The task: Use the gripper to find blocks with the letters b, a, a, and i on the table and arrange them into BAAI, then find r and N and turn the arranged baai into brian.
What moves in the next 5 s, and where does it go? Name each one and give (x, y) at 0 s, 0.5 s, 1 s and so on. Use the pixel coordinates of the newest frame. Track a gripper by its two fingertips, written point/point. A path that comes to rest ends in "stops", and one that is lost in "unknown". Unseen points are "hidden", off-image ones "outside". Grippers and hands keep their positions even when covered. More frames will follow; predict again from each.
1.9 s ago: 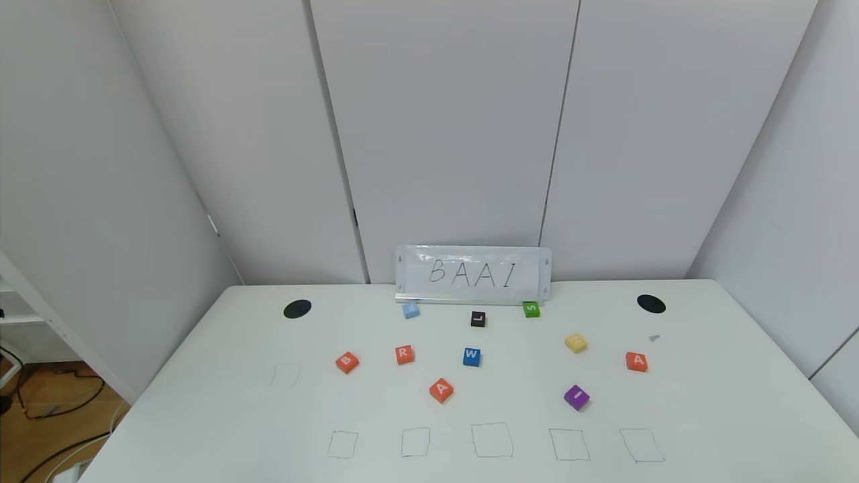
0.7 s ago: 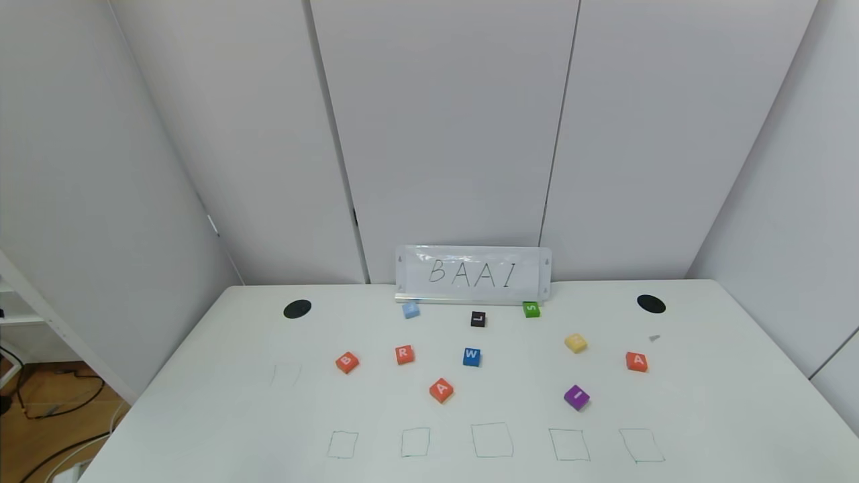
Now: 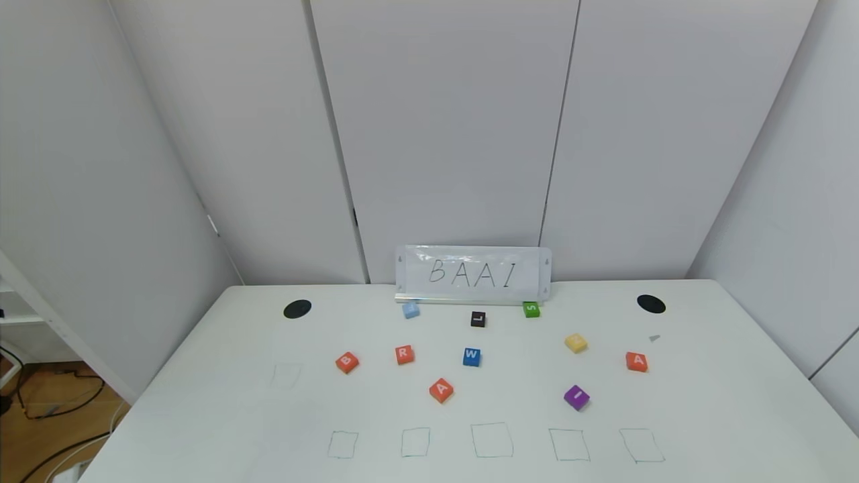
robot's left gripper: outside outside (53, 138)/(154, 132) (204, 221)/(276, 219) (253, 263)/(316, 258) (266, 304)/(334, 289) (303, 336)/(364, 309) (315, 358)/(368, 326) (321, 369)/(370, 336) (319, 376)/(366, 342) (319, 381)/(365, 347)
robot's right gripper: outside outside (803, 145)/outside (690, 199)/(761, 206) (659, 232)/(724, 242) (656, 240)/(720, 251) (658, 241)/(723, 252) (659, 240)/(723, 252) (657, 242)/(721, 253) stops

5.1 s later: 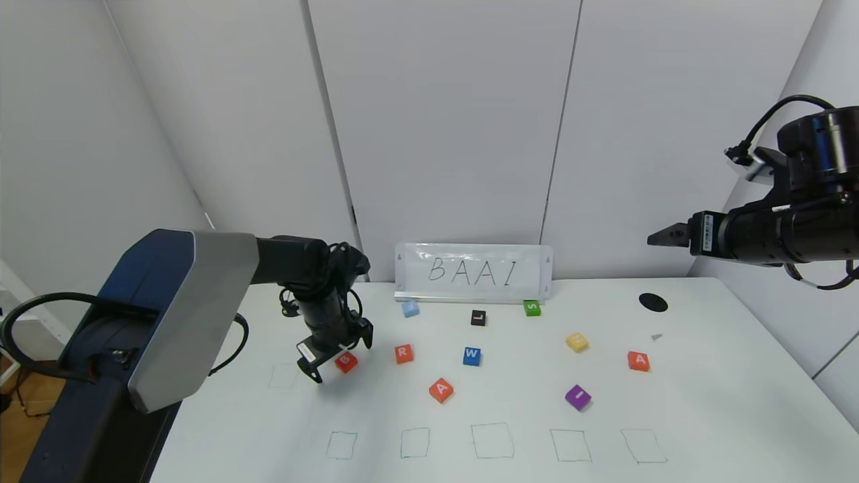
red letter B block: (346, 362) (346, 362) (345, 362) (344, 362) (337, 355) (330, 358) (323, 394) (337, 424) (337, 443) (336, 448) (342, 449)
robot's left gripper: (319, 382)/(366, 348) (322, 382)/(363, 352) (337, 372)/(352, 362) (337, 371)/(350, 362) (328, 363)/(342, 354) (322, 365)/(338, 361) (312, 404)/(330, 402) (327, 433)/(344, 432) (322, 454)/(340, 453) (324, 456)/(342, 456) (331, 457)/(349, 457)

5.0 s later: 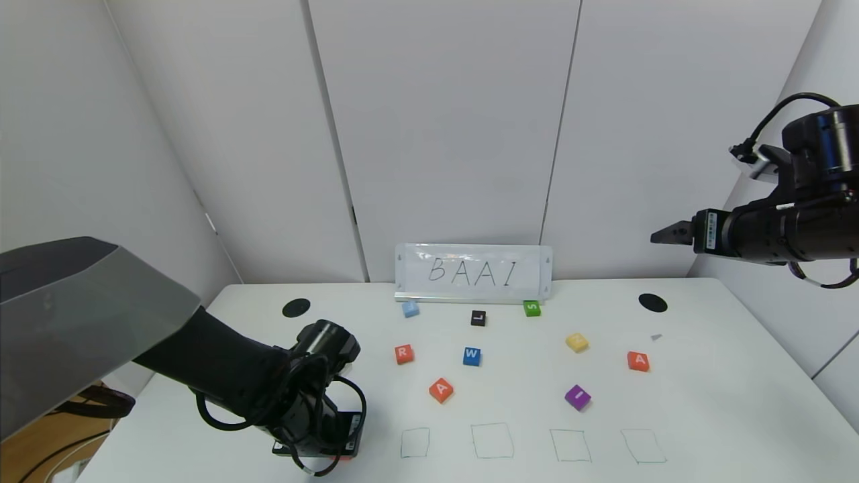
robot's left gripper: (331, 457)/(349, 457) (327, 455)/(345, 455) (326, 454)/(344, 454) (326, 452)/(344, 452) (328, 451)/(345, 451) (320, 452)/(355, 452) (312, 452)/(363, 452) (308, 452)/(365, 453) (306, 438)/(367, 438) (307, 407)/(372, 409) (330, 366)/(394, 370)

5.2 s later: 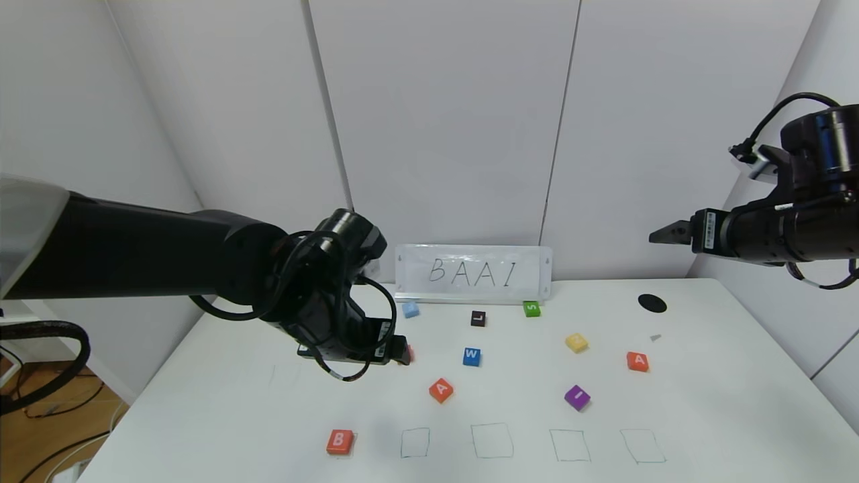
robot's left gripper: (341, 357)/(405, 361) (356, 356)/(419, 352) (374, 360)/(436, 346) (400, 376)/(459, 355) (406, 387)/(461, 365) (408, 396)/(461, 373) (410, 401)/(462, 380) (410, 404)/(462, 384) (410, 404)/(462, 383) (410, 401)/(460, 378) (408, 401)/(457, 376)
robot's right gripper: (656, 242)/(720, 255) (655, 243)/(718, 255) (647, 249)/(710, 260) (644, 251)/(707, 262) (642, 252)/(704, 263) (641, 252)/(704, 263) (639, 255)/(701, 265) (637, 256)/(699, 266) (636, 257)/(698, 267) stops

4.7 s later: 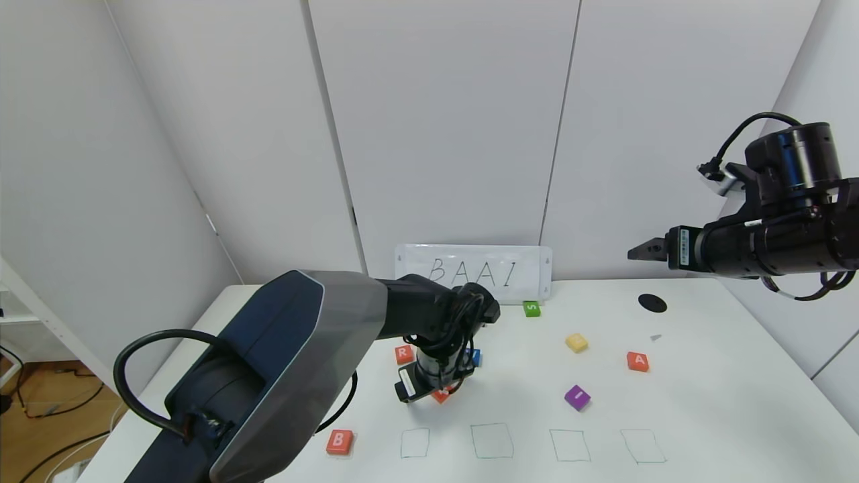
red letter A block: (440, 390) (440, 390) (440, 390) (440, 390) (440, 390) (440, 390) (439, 393) (438, 395) (432, 399) (422, 402) (420, 400)
robot's left gripper: (409, 401)/(458, 377) (407, 402)/(455, 376) (404, 411)/(452, 382) (412, 413)/(458, 381) (414, 414)/(460, 382) (413, 417)/(458, 385) (424, 410)/(447, 394) (430, 407)/(443, 398) (419, 411)/(432, 403) (411, 408)/(426, 401) (406, 403)/(422, 398)

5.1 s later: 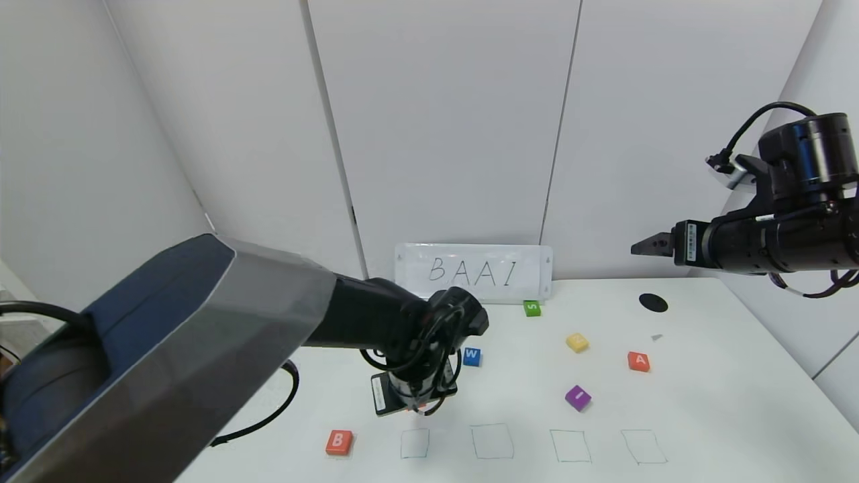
red letter A block: (420, 400) (410, 436) (414, 442) stops
robot's left gripper: (404, 405)/(421, 400) (391, 443)/(409, 443) (403, 447)/(421, 446) (399, 456)/(418, 456) (406, 451)/(423, 451) (404, 450)/(422, 450) (403, 449)/(421, 449) (403, 447)/(421, 447) (395, 449)/(430, 447) (386, 448)/(438, 447) (382, 444)/(442, 442)

